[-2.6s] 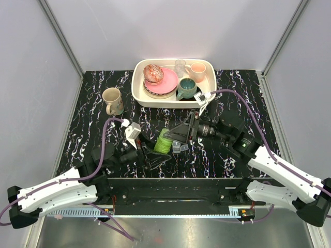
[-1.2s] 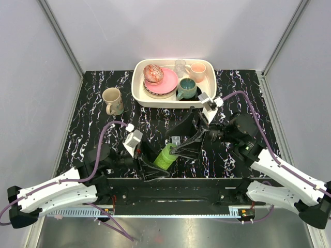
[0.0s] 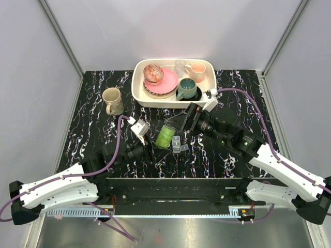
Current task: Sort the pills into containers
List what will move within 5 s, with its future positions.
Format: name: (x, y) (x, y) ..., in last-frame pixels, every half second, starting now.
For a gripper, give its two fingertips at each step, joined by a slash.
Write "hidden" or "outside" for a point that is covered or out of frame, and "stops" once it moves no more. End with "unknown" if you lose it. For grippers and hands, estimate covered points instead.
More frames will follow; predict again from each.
green pill bottle: (165, 137) (165, 138) (165, 138) (167, 144) (169, 151) (168, 155) stops
green bottle cap: (169, 130) (168, 130) (168, 131) (168, 135) (170, 141) (173, 143) (176, 142) (179, 136) (181, 136) (183, 138) (183, 142)
robot's left gripper: (164, 144)/(171, 150) (165, 143)/(171, 149) (165, 143)/(171, 149) (169, 148)/(174, 155) (177, 159)/(178, 168) (175, 160)/(175, 170) (173, 161)/(174, 171) stops
robot's right gripper: (166, 121)/(176, 123) (163, 125)/(172, 127) (162, 127)/(168, 128) (163, 133)/(167, 131) (164, 146)/(165, 138) (169, 147)/(169, 139) (170, 148)/(172, 140) (172, 137)/(178, 132) (176, 138)/(182, 132) (176, 142)/(182, 136) (176, 145)/(182, 139)

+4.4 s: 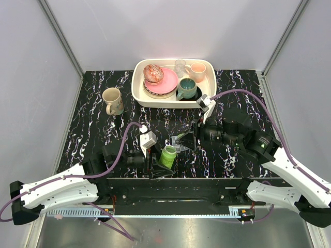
robot's left gripper: (172, 162)/(174, 171) (172, 162)/(174, 171) (172, 162)/(175, 171) (172, 163)/(175, 172) (172, 163)/(174, 171) (172, 162)/(174, 171) (170, 161)/(173, 170) (168, 156)/(171, 165) stops
robot's right gripper: (176, 140)/(182, 134) (176, 145)/(182, 139) (177, 145)/(183, 139) (177, 144)/(182, 138) (177, 146)/(182, 140) (177, 149)/(183, 143) (177, 149)/(183, 143) (179, 154)/(184, 148) (178, 143)/(185, 139) (176, 143)/(184, 139) (175, 144)/(183, 140)

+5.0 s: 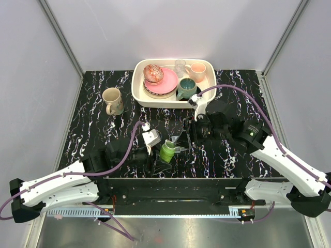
robot's left gripper: (167, 156)/(172, 165) (166, 156)/(171, 165) (163, 154)/(167, 163) (162, 154)/(167, 163) (161, 154)/(165, 162) (159, 157)/(166, 163) (161, 154)/(168, 160) (161, 153)/(168, 158) (164, 150)/(170, 156) (164, 152)/(170, 158) (163, 153)/(169, 159)
robot's right gripper: (175, 143)/(183, 140) (174, 145)/(181, 141) (175, 149)/(182, 145) (178, 143)/(186, 139) (180, 141)/(188, 137) (188, 140)/(196, 137) (189, 141)/(198, 138) (191, 143)/(199, 139) stops

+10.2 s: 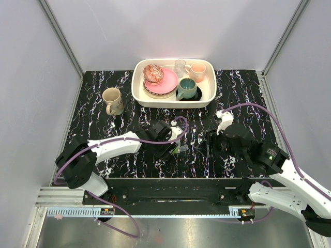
green pill bottle: (174, 147) (174, 147) (174, 147) (173, 147) (171, 143) (168, 136) (156, 130) (143, 127) (136, 124) (163, 127) (168, 126)
green bottle cap: hidden hidden hidden hidden hidden hidden hidden hidden (200, 108) (188, 103) (182, 107)
robot's left gripper: (163, 152)/(168, 158) (163, 152)/(168, 158) (163, 152)/(169, 159) (163, 152)/(169, 158) (163, 151)/(168, 157) (164, 139)/(170, 146) (142, 115)/(148, 126) (128, 115)/(134, 127) (147, 122)/(150, 133) (171, 129)/(173, 140) (177, 126)/(179, 137)
robot's right gripper: (198, 147)/(206, 144) (198, 147)/(207, 144) (198, 147)/(207, 144) (197, 147)/(206, 144) (197, 147)/(206, 144) (199, 146)/(208, 143) (200, 145)/(209, 142) (200, 138)/(209, 135) (193, 106)/(200, 102) (183, 102)/(187, 97) (175, 108)/(179, 102)

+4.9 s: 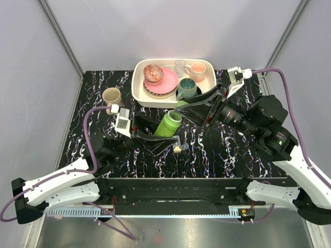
green pill bottle: (168, 126) (170, 126) (170, 126) (171, 126) (171, 131) (170, 135) (169, 130) (167, 120) (171, 106) (173, 100) (173, 100)
green bottle cap: (182, 107) (180, 109) (177, 114) (177, 116) (176, 121) (176, 126) (174, 120) (170, 108) (173, 95) (174, 89) (174, 89)
robot's left gripper: (176, 126)/(178, 138) (178, 126)/(180, 138) (179, 127)/(181, 138) (180, 128)/(181, 139) (180, 132)/(181, 144) (179, 137)/(178, 150) (177, 132)/(179, 144) (170, 119)/(177, 128) (171, 105)/(180, 112) (171, 99)/(182, 105) (171, 99)/(181, 105)
robot's right gripper: (176, 107)/(180, 101) (174, 110)/(178, 104) (171, 115)/(173, 108) (171, 119)/(173, 110) (169, 126)/(169, 115) (170, 133)/(168, 121) (167, 125)/(169, 115) (164, 108)/(171, 103) (166, 92)/(176, 91) (169, 85)/(180, 86) (167, 86)/(178, 85)

